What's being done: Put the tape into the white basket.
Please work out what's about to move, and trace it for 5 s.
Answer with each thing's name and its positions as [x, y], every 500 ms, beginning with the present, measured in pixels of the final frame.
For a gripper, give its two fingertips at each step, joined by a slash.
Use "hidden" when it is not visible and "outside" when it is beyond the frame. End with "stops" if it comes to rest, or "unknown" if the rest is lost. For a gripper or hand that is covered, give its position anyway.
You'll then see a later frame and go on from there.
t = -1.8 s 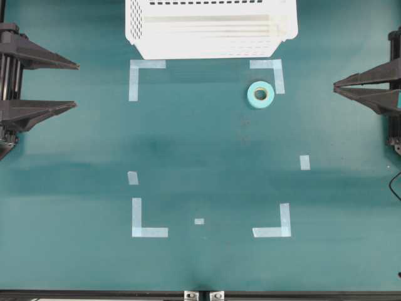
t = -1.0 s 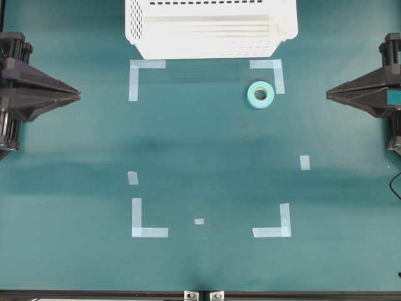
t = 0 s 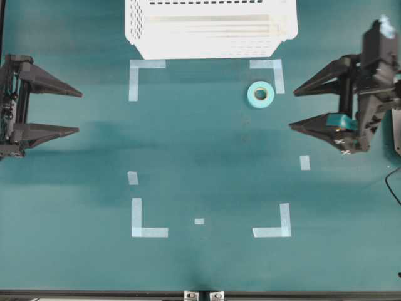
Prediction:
left gripper: [82, 95]/[79, 130] [72, 90]/[70, 124] [61, 86]/[61, 118] [59, 85]/[59, 118] stops
right gripper: [293, 93]/[289, 125] [289, 95]/[287, 130] [285, 96]/[285, 135] [288, 97]/[288, 137] [294, 98]/[292, 138] [300, 99]/[296, 139] [299, 102]/[287, 137] [305, 105]/[285, 132] [315, 101]/[291, 123] [313, 92]/[288, 111] [308, 82]/[282, 100]

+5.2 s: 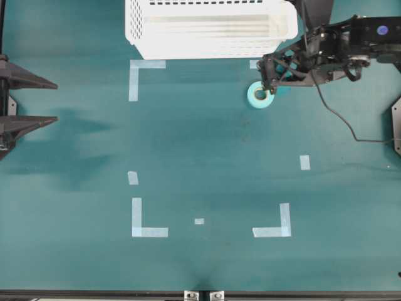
teal tape roll: [261, 95] [261, 95] [261, 95] [261, 95] [261, 95] [261, 95] [261, 95] [261, 95] [262, 93] [265, 88] [268, 82]
right gripper: [301, 78]/[276, 95] [289, 81]/[264, 99] [279, 84]/[253, 102] [278, 85]/[253, 104] [278, 86]/[253, 105] [274, 87]/[250, 106] [271, 88]/[247, 106] [270, 87]/[246, 105] [271, 86]/[250, 103] [274, 81]/[253, 97] [277, 75]/[257, 91]

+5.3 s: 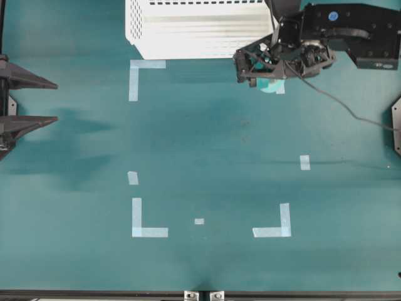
teal tape roll: [270, 79] [273, 69] [275, 45] [267, 22] [254, 14] [248, 27] [245, 32] stops
right gripper: [279, 71]/[259, 87] [282, 61]/[260, 78] [284, 38]/[262, 54] [277, 15]/[256, 32] [265, 7]/[244, 26] [261, 10]/[237, 29] [261, 6]/[235, 26] [266, 2]/[240, 21] [265, 0]/[241, 17] [264, 0]/[242, 8] [270, 6]/[258, 35]

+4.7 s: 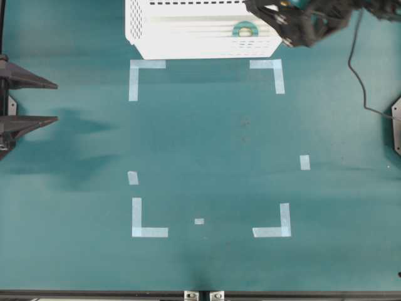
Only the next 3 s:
right gripper: [266, 0]/[244, 5] [282, 11]/[272, 44] [322, 32]/[319, 74] [342, 56]/[341, 100] [351, 67]/[351, 110] [347, 76]/[347, 116] [346, 84]/[345, 122]

